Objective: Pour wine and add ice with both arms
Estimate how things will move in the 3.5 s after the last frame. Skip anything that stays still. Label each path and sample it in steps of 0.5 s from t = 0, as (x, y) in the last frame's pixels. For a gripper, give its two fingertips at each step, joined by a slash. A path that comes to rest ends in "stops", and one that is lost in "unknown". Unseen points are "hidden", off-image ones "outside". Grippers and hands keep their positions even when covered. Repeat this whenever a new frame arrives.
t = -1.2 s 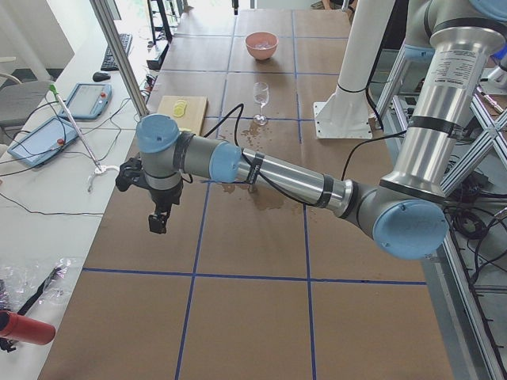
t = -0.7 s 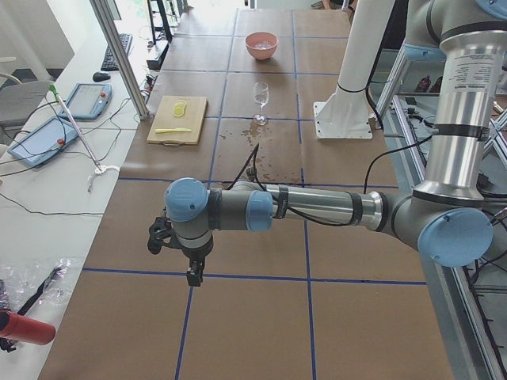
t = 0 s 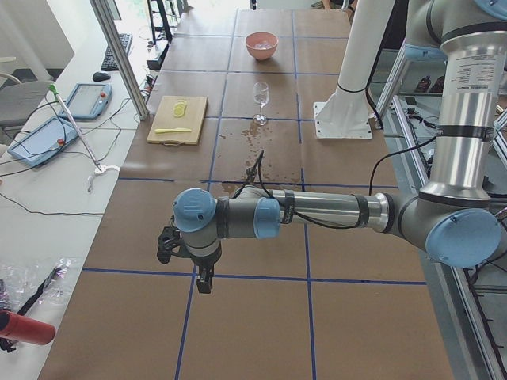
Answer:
robot's right gripper: (256, 12)/(256, 6) (257, 12)/(257, 6) (254, 6)/(254, 0) (251, 4)/outside stops

